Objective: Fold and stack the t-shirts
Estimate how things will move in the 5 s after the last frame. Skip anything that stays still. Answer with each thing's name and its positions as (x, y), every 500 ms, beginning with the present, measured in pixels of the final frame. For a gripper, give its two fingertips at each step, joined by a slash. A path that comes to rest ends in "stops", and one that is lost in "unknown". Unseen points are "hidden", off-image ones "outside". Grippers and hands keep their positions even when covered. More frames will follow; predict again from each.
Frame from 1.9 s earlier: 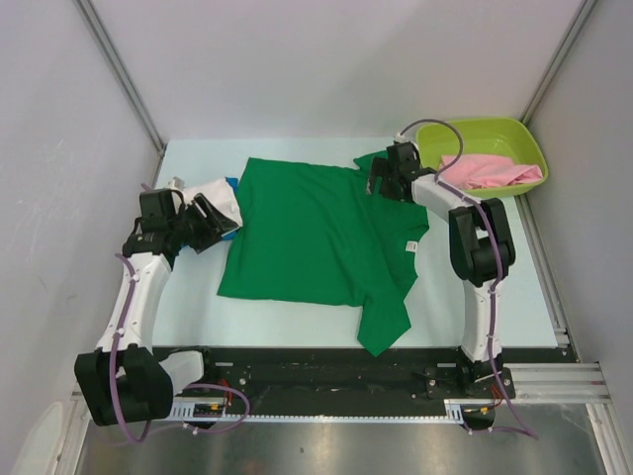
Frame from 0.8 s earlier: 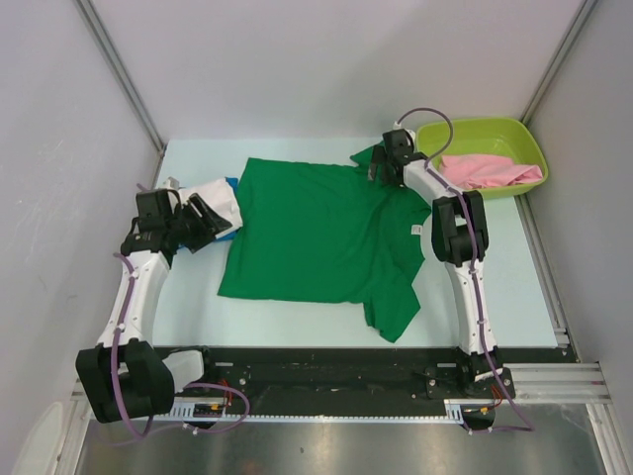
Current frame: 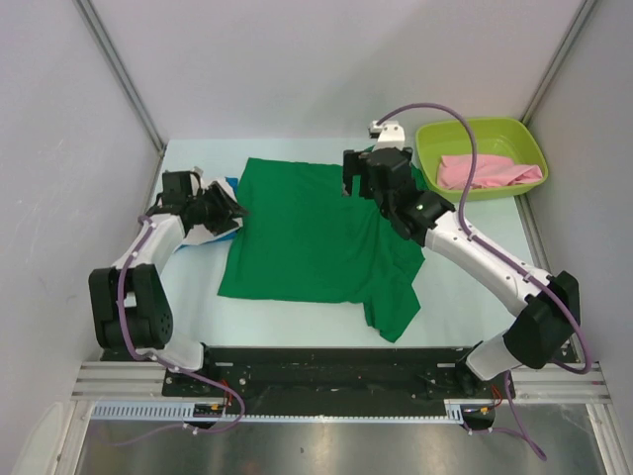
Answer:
white folded t-shirt: (205, 211) (204, 211) (194, 212) (174, 213) (169, 213) stops
blue folded t-shirt: (209, 212) (208, 212) (202, 211) (191, 209) stops
robot's left gripper: (238, 223)/(248, 213) (240, 220)/(250, 210) (232, 234)/(241, 225) (197, 242)/(205, 231) (206, 240)/(217, 228) (226, 272)/(239, 262) (228, 276)/(240, 266) stops
robot's right gripper: (348, 175)/(385, 173) (347, 193)/(384, 188) (350, 202)/(387, 197) (351, 201)/(389, 195) (363, 252)/(400, 247) (343, 344)/(376, 328) (339, 325)/(369, 313) (347, 328)/(369, 319) (362, 323)/(364, 322) (353, 326)/(353, 326) (318, 341)/(345, 330)

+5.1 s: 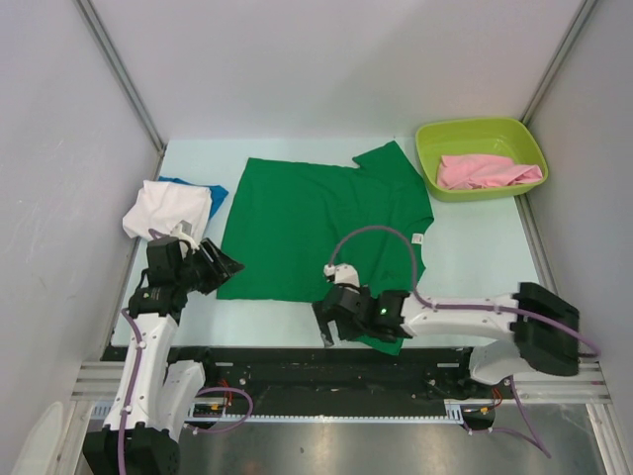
robot's left gripper: (230, 275)/(242, 266) (230, 275)/(243, 266) (230, 275)/(243, 266) (230, 275)/(243, 266) (230, 275)/(243, 266) (230, 276)/(243, 267) (229, 271)/(243, 262) (231, 216)/(242, 206) (253, 173)/(262, 164) (247, 175)/(259, 165) (253, 177)/(266, 169)
robot's right gripper: (324, 334)/(355, 321) (393, 259)/(427, 266) (411, 282)/(438, 295) (411, 275)/(422, 280) (416, 273)/(416, 273) (437, 282)/(446, 288) (422, 243)/(454, 257) (389, 198)/(418, 207) (369, 191)/(398, 196) (357, 197)/(387, 199) (357, 203)/(387, 205)

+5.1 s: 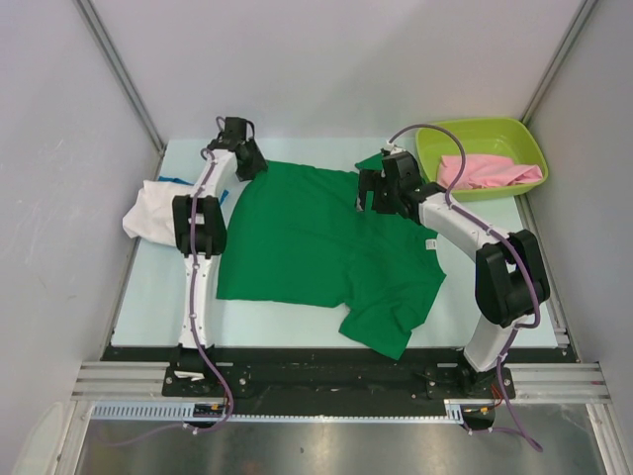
green t-shirt: (334, 243) (334, 243) (324, 239) (320, 237) stops
robot's left gripper: (254, 178)/(266, 171) (256, 178)/(256, 178) (235, 178)/(235, 178) (220, 181)/(243, 165) (227, 244)/(255, 228) (218, 296)/(244, 275) (224, 302)/(248, 280) (223, 300)/(247, 279) (221, 298)/(244, 276) (211, 298)/(236, 276) (206, 300)/(227, 281)
robot's right gripper: (357, 205)/(387, 207) (357, 208)/(387, 210) (357, 206)/(388, 209) (361, 210)/(392, 212) (372, 246)/(406, 246) (376, 315)/(407, 318) (377, 337)/(398, 342) (378, 337)/(389, 341) (381, 337)/(381, 337) (384, 330)/(384, 330) (386, 323)/(386, 323)

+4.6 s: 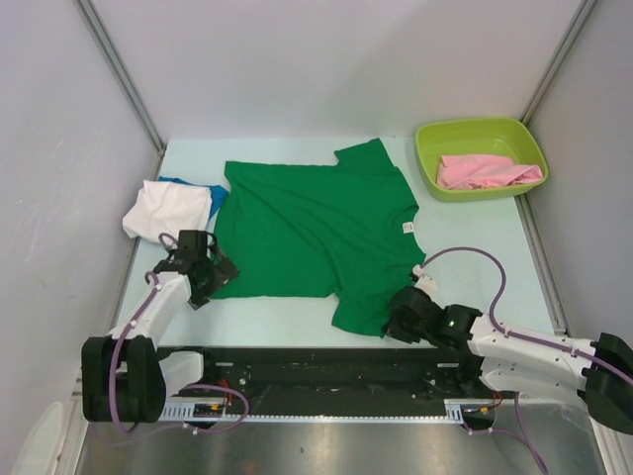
green t-shirt: (319, 236) (320, 235) (320, 234) (320, 234) (322, 235) (325, 236) (327, 237) (327, 229) (327, 224) stops
robot's left gripper: (207, 299)/(233, 277) (207, 299)/(225, 282) (212, 286)/(212, 286) (216, 281)/(216, 281) (219, 286)/(219, 286) (212, 284)/(212, 284) (215, 283)/(215, 283) (214, 268)/(214, 268) (219, 256)/(219, 256) (219, 250)/(219, 250) (221, 251)/(221, 250)
robot's right gripper: (384, 329)/(384, 329) (387, 321)/(387, 321) (393, 320)/(393, 320) (407, 307)/(407, 307) (425, 307)/(425, 307) (440, 305)/(440, 305) (427, 288)/(427, 288) (414, 255)/(414, 255) (409, 233)/(409, 233) (410, 229)/(410, 229) (401, 217)/(401, 217)

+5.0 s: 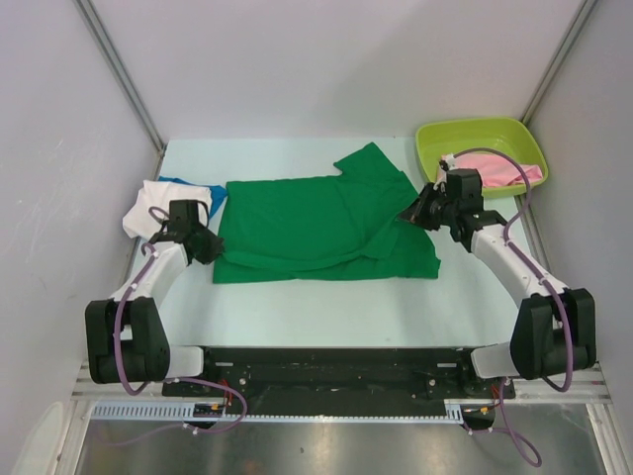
robot's left gripper: (221, 251)/(221, 250) (221, 251)/(221, 250) (219, 252)/(220, 251) (214, 260)/(227, 242) (209, 251)/(224, 229) (218, 270)/(234, 250) (219, 274)/(236, 255) (219, 275)/(236, 256) (219, 275)/(236, 256) (219, 278)/(236, 260) (220, 268)/(236, 249)
robot's right gripper: (400, 216)/(400, 216) (389, 209)/(389, 209) (383, 203)/(383, 203) (380, 199)/(383, 201) (360, 187)/(390, 194) (364, 235)/(390, 245) (359, 236)/(376, 245) (366, 236)/(366, 236) (335, 202)/(357, 213) (313, 212)/(342, 211) (294, 249)/(320, 241)

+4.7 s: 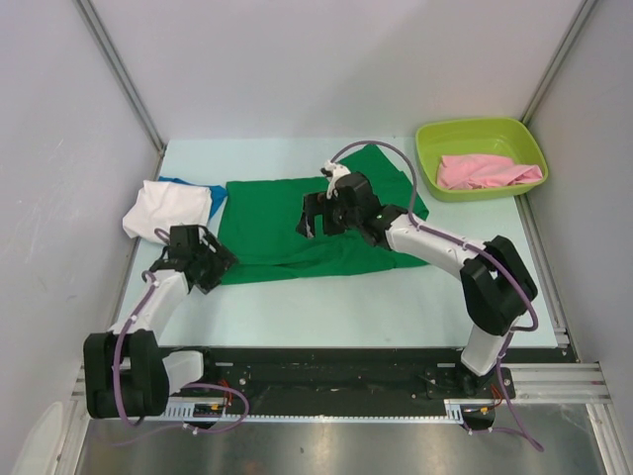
robot's left gripper: (220, 280)/(237, 261) (223, 265)/(234, 251) (229, 260)/(230, 260) (225, 250)/(225, 250) (215, 251)/(228, 231) (221, 270)/(236, 250) (228, 297)/(239, 284) (223, 293)/(232, 279) (227, 278)/(227, 278) stops
robot's right gripper: (298, 230)/(325, 223) (289, 258)/(314, 249) (289, 258)/(315, 249) (292, 260)/(318, 252) (296, 260)/(323, 250) (368, 244)/(400, 245) (412, 252)/(443, 263) (416, 251)/(446, 264) (419, 254)/(448, 268) (419, 253)/(444, 270) (433, 258)/(433, 258)

